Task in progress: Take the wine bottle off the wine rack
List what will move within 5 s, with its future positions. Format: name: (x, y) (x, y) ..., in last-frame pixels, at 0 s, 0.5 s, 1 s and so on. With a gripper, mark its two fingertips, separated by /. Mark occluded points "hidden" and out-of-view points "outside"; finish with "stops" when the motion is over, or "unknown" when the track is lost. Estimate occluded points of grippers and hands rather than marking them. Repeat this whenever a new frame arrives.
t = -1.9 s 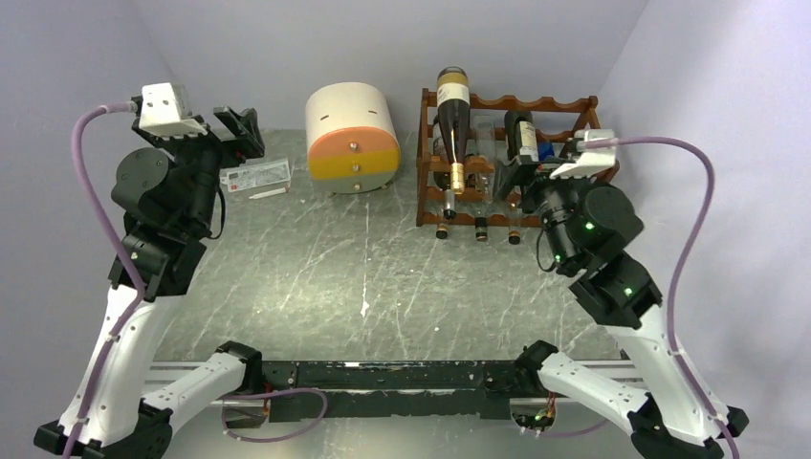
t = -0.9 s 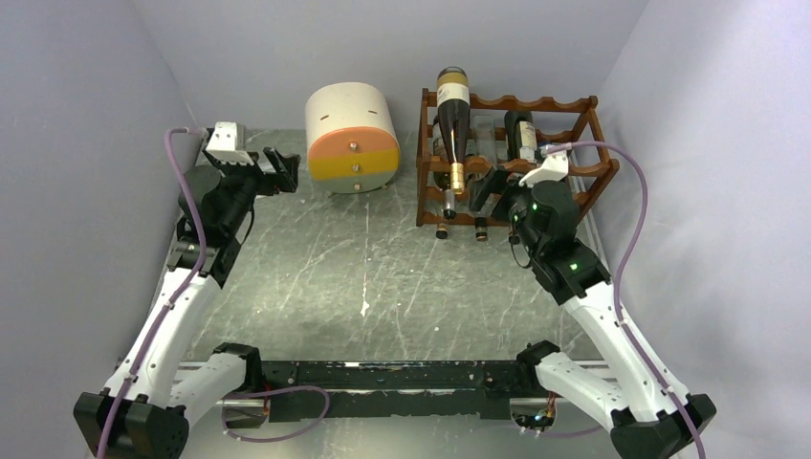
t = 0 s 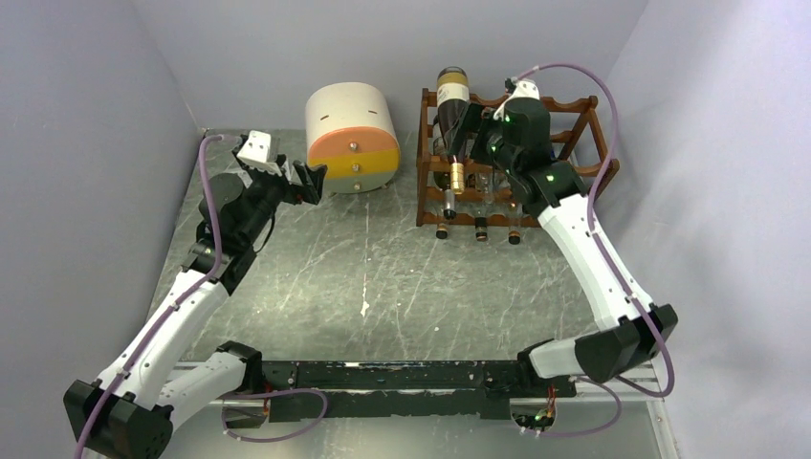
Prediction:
brown wine bottle with gold foil: (454, 122) (454, 122) (454, 122) (454, 122) (454, 124) (460, 124) (462, 123) (479, 115) (474, 112) (468, 108) (461, 110)
robot's right gripper: (448, 135)/(486, 143) (444, 124)/(483, 130) (441, 140)/(477, 142) (441, 141)/(470, 142) (442, 140)/(467, 142) (447, 139)/(471, 143) (449, 137)/(473, 141) (463, 127)/(486, 134) (456, 125)/(478, 133) (453, 119)/(475, 128) (444, 126)/(463, 136)

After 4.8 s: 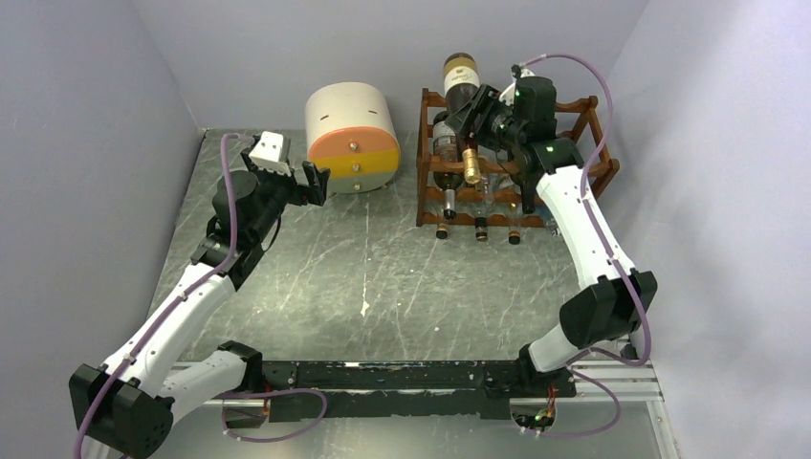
brown wine bottle with gold foil: (464, 109) (454, 112) (444, 116) (430, 123) (405, 147) (398, 194) (404, 231) (406, 247) (403, 246) stops
robot's left gripper: (290, 160)/(329, 170) (290, 160)/(329, 170) (291, 160)/(329, 170) (292, 160)/(331, 170) (295, 159)/(332, 172) (315, 180)/(345, 202) (343, 216)/(362, 251) (383, 236)/(393, 282) (423, 256)/(427, 300) (439, 254)/(442, 282) (436, 257)/(438, 271)
robot's right gripper: (449, 120)/(469, 129) (439, 133)/(456, 144) (435, 125)/(449, 135) (425, 131)/(438, 141) (392, 162)/(407, 170) (388, 205)/(403, 212) (401, 249)/(417, 257) (397, 256)/(413, 268) (393, 249)/(408, 265) stops

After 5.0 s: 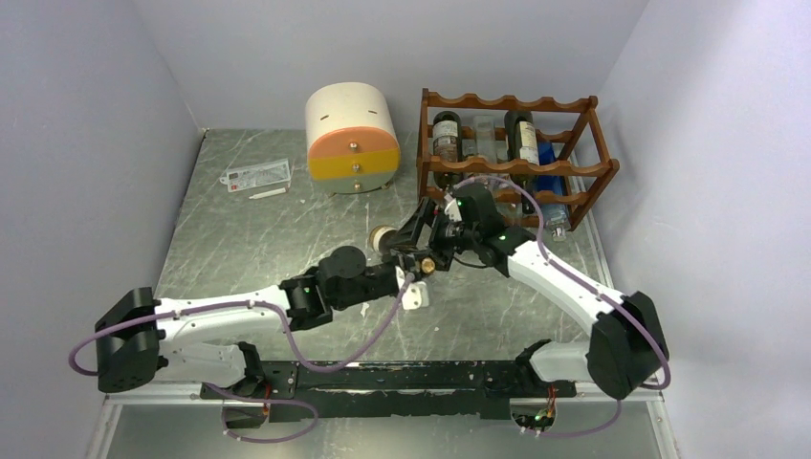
brown wine bottle with gold foil: (398, 246) (377, 243) (348, 221) (298, 212) (263, 206) (233, 199) (217, 194) stops
robot's left gripper: (433, 254)/(436, 268) (401, 226)/(409, 239) (340, 178)/(352, 183) (276, 159)/(289, 160) (228, 151)/(242, 150) (190, 148)/(203, 145) (180, 140)/(193, 137) (142, 120)/(188, 105) (189, 138)/(227, 127) (309, 178)/(340, 186) (296, 175)/(331, 186)
robot's right gripper: (390, 241)/(412, 260) (415, 198)/(444, 207) (437, 205)/(472, 212) (438, 202)/(473, 208) (438, 203)/(473, 210) (439, 207)/(475, 212) (440, 210)/(476, 214) (440, 211)/(475, 216) (453, 207)/(491, 212) (449, 221)/(485, 225) (443, 218)/(477, 222)

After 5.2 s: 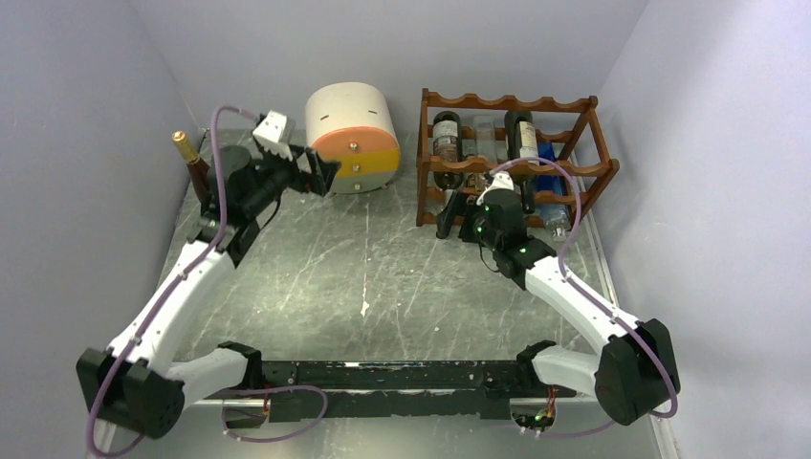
olive wine bottle with brown label: (447, 157) (447, 157) (447, 157) (447, 157) (447, 157) (447, 157) (447, 157) (447, 158) (446, 167) (449, 179) (453, 191)
robot's right gripper: (437, 217)/(470, 222) (433, 219)/(463, 226) (429, 218)/(454, 227) (432, 207)/(454, 215) (433, 197)/(451, 205) (434, 195)/(449, 202) (438, 196)/(446, 201) (441, 197)/(448, 201) (443, 205)/(450, 208) (449, 218)/(455, 222) (454, 232)/(459, 236)

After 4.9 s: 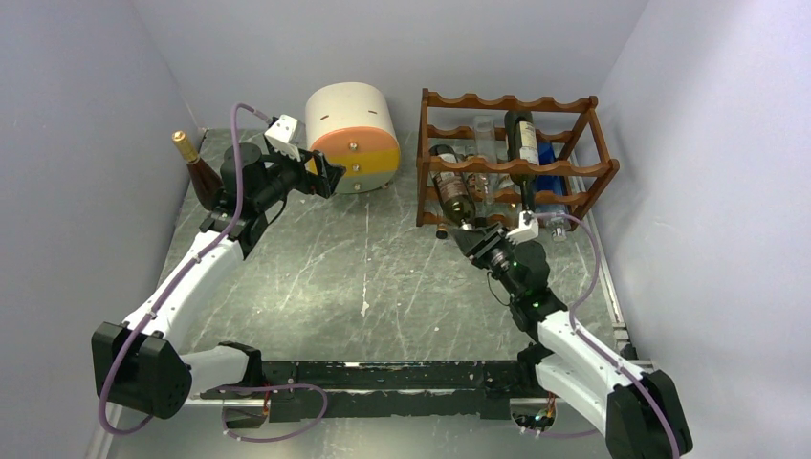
olive wine bottle with brown label: (452, 190) (455, 199) (457, 209) (461, 223) (442, 251) (422, 266) (406, 270) (396, 273) (392, 272) (376, 259) (339, 225)
robot's left gripper: (313, 154)/(344, 168) (313, 155)/(345, 169) (316, 156)/(347, 170) (320, 157)/(351, 172) (343, 165)/(370, 187) (406, 230)/(412, 270) (418, 245)/(422, 286) (421, 261)/(423, 299) (415, 256)/(418, 288) (406, 245)/(413, 276) (346, 188)/(369, 212)
robot's right gripper: (453, 231)/(459, 234) (455, 237)/(458, 242) (460, 248)/(463, 252) (469, 262)/(472, 267) (465, 282)/(470, 286) (446, 284)/(453, 288) (437, 285)/(443, 288) (434, 287)/(440, 290) (432, 282)/(439, 284) (431, 229)/(455, 229) (464, 206)/(496, 209)

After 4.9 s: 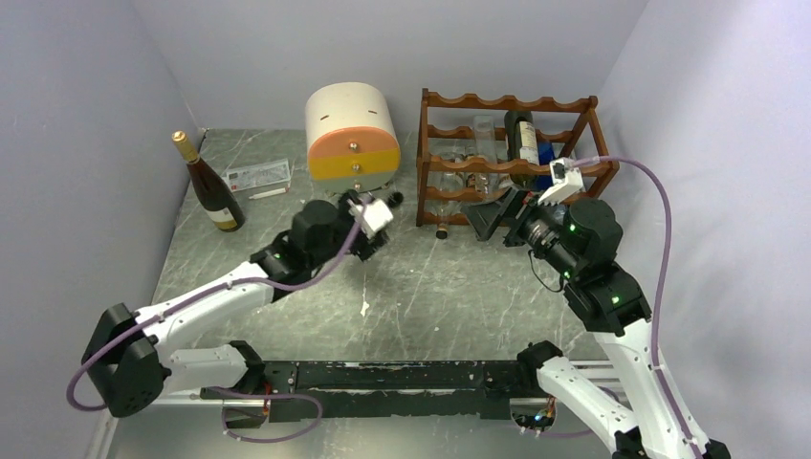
olive wine bottle with brown label: (352, 236) (302, 196) (281, 196) (267, 201) (263, 204) stops
robot's left gripper: (366, 204)/(385, 231) (288, 177)/(319, 186) (263, 176)/(295, 179) (248, 187)/(280, 186) (245, 189)/(276, 187) (240, 193)/(271, 189) (234, 191)/(271, 183) (207, 178)/(247, 164) (190, 159)/(235, 147) (260, 151)/(301, 160) (300, 156)/(334, 178)
robot's right gripper: (464, 206)/(495, 208) (459, 213)/(491, 217) (464, 219)/(496, 222) (464, 224)/(496, 225) (462, 230)/(494, 232) (465, 232)/(497, 233) (463, 233)/(495, 234) (463, 234)/(496, 236) (454, 241)/(487, 245) (454, 234)/(487, 242) (493, 207)/(522, 222)

